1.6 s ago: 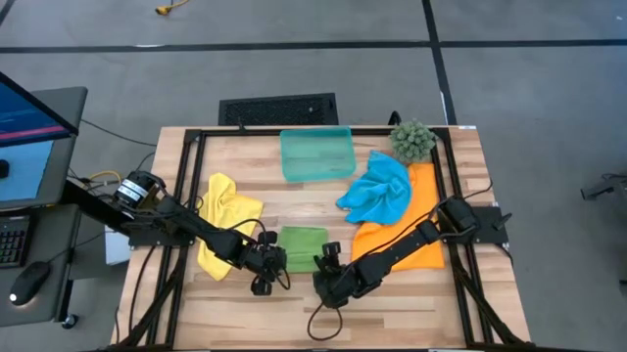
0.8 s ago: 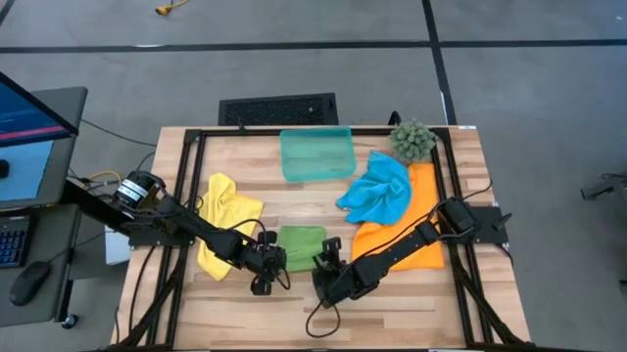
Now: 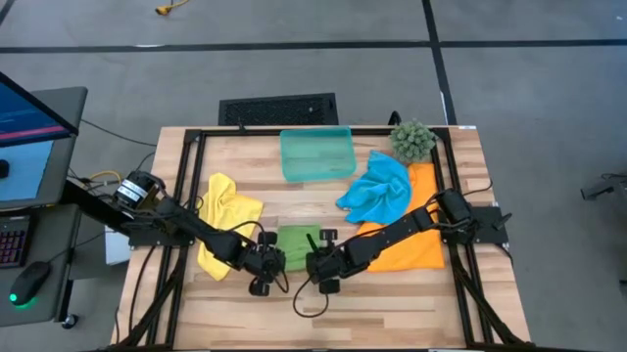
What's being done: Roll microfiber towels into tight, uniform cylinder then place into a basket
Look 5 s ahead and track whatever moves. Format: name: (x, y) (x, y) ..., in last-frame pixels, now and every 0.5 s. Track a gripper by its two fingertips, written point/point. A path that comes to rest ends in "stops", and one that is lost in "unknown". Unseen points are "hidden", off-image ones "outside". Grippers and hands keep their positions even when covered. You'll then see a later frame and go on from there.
green microfiber towel: (299, 248) (298, 249) (297, 249) (297, 248) (298, 253) (301, 259) (303, 260) (307, 259) stops
robot's left gripper: (279, 263)/(278, 274) (279, 268)/(277, 279) (285, 267)/(284, 278) (282, 259)/(282, 269) (280, 262)/(280, 267) (279, 281)/(279, 281) (286, 262)/(286, 263) (292, 261)/(293, 262) stops
robot's right gripper: (319, 263)/(319, 260) (319, 263)/(319, 261) (320, 264)/(320, 262) (320, 264)/(320, 263) (320, 268)/(320, 267) (321, 294)/(321, 293) (322, 296)/(321, 295) (322, 297)/(322, 295) (325, 301)/(325, 289) (335, 288)/(333, 273) (324, 287)/(319, 275)

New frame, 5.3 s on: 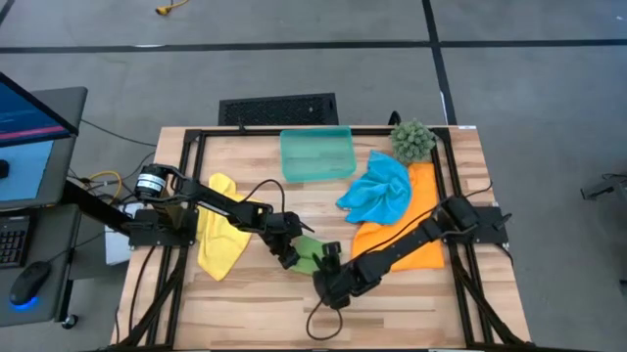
green microfiber towel: (309, 255) (308, 255) (307, 255) (306, 255) (307, 254) (309, 254) (310, 253) (310, 253) (309, 262) (308, 270) (308, 264)
robot's left gripper: (291, 260)/(293, 262) (292, 260)/(294, 262) (291, 260)/(294, 265) (289, 243)/(291, 252) (292, 260)/(289, 271) (297, 254)/(295, 265) (295, 254)/(293, 265) (294, 253)/(293, 260) (292, 269)/(292, 269) (288, 282)/(288, 282) (294, 261)/(294, 262)
robot's right gripper: (322, 278)/(320, 265) (325, 279)/(324, 266) (325, 280)/(323, 267) (324, 279)/(323, 269) (324, 279)/(323, 269) (324, 279)/(323, 270) (325, 278)/(324, 270) (324, 276)/(324, 273) (323, 282)/(323, 279) (323, 298)/(323, 295) (326, 289)/(326, 286)

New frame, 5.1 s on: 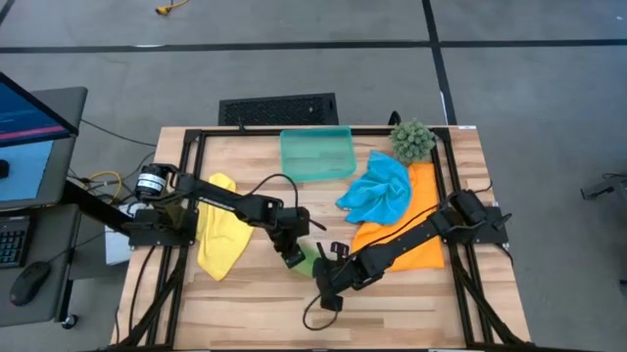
robot's right gripper: (326, 287)/(326, 284) (330, 289)/(330, 286) (330, 289)/(331, 283) (338, 288)/(340, 275) (330, 301)/(326, 288) (330, 287)/(328, 275) (333, 281)/(333, 270) stops

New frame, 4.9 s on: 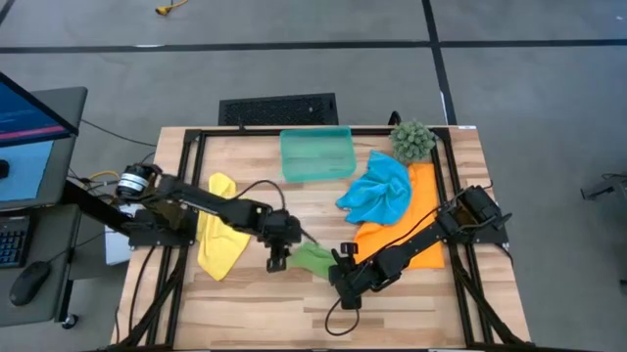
green microfiber towel: (315, 261) (315, 260) (316, 259) (317, 258) (318, 258) (319, 257) (315, 271) (311, 284) (310, 282) (310, 270) (311, 266)
robot's left gripper: (290, 247)/(290, 255) (301, 261)/(298, 270) (302, 251)/(300, 260) (302, 254)/(299, 262) (305, 249)/(302, 256) (309, 247)/(306, 254) (304, 255)/(303, 256) (288, 289)/(288, 289) (292, 275)/(292, 275) (295, 262)/(295, 262) (293, 257)/(293, 257)
robot's right gripper: (335, 281)/(335, 270) (335, 281)/(334, 270) (335, 283)/(335, 272) (335, 283)/(335, 272) (335, 283)/(335, 272) (336, 284)/(335, 273) (336, 284)/(336, 278) (333, 306)/(333, 305) (334, 299)/(334, 299) (335, 297)/(335, 295) (340, 302)/(341, 296)

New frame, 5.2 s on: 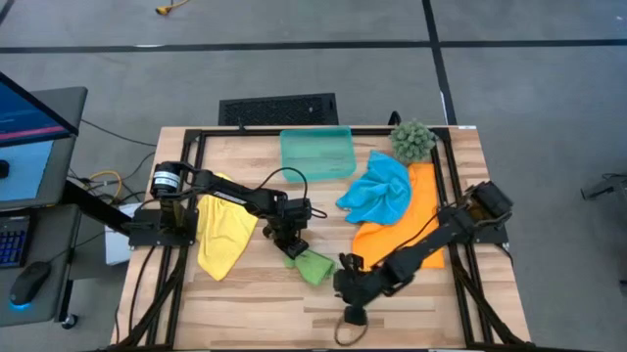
robot's left gripper: (293, 257)/(293, 257) (293, 257)/(293, 257) (292, 257)/(292, 258) (291, 257)/(292, 257) (291, 255)/(292, 257) (290, 255)/(293, 258) (290, 255)/(292, 258) (290, 255)/(293, 258) (290, 255)/(292, 258) (291, 249)/(292, 253) (283, 248)/(285, 254)
robot's right gripper: (336, 297)/(336, 291) (322, 270)/(324, 260) (317, 270)/(321, 252) (316, 283)/(321, 267) (321, 275)/(321, 274) (321, 285)/(324, 272) (331, 270)/(335, 253) (313, 269)/(317, 253) (316, 273)/(319, 264) (320, 271)/(320, 269) (320, 273)/(321, 270)

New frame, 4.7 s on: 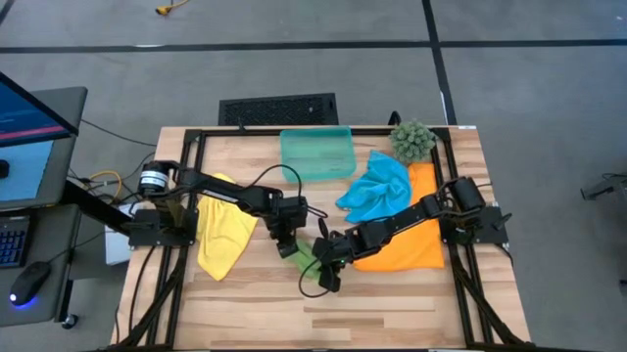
green microfiber towel: (306, 259) (311, 258) (309, 239) (306, 205) (311, 158) (306, 145) (297, 151) (294, 160) (295, 162) stops
robot's left gripper: (290, 246)/(291, 250) (278, 240)/(280, 249) (272, 223)/(275, 234) (271, 236)/(271, 245) (272, 224)/(273, 236) (270, 206)/(273, 218) stops
robot's right gripper: (320, 271)/(320, 269) (324, 272)/(324, 270) (327, 255)/(328, 252) (322, 207)/(322, 204) (323, 146)/(323, 143) (325, 142)/(324, 140) (311, 146)/(310, 145) (316, 153)/(315, 151) (315, 160)/(315, 157) (315, 166)/(314, 163) (313, 170)/(312, 165)

